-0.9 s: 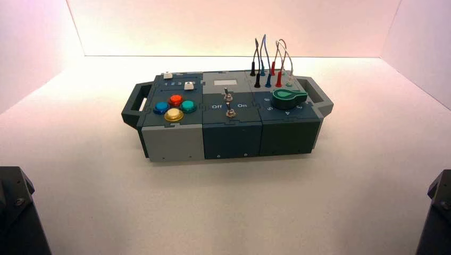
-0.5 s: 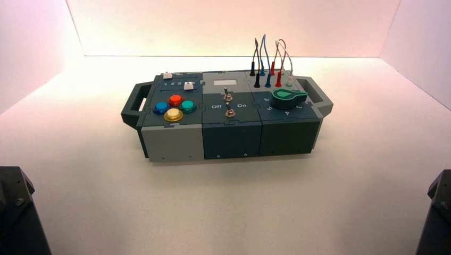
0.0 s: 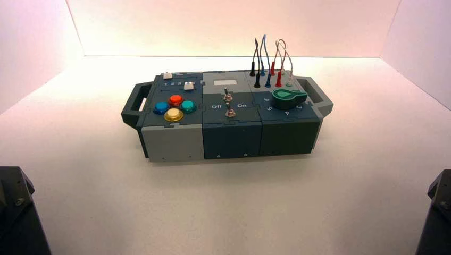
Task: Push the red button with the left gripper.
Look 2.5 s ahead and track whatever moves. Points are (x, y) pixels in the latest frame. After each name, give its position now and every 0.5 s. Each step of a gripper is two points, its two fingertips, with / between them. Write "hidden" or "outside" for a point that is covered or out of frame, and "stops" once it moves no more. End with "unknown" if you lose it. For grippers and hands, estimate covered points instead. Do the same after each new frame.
robot's left gripper: outside (104, 15)/(104, 15) (148, 59)/(149, 59) (181, 87)/(181, 87) (184, 86)/(184, 86) (178, 97)/(178, 97)

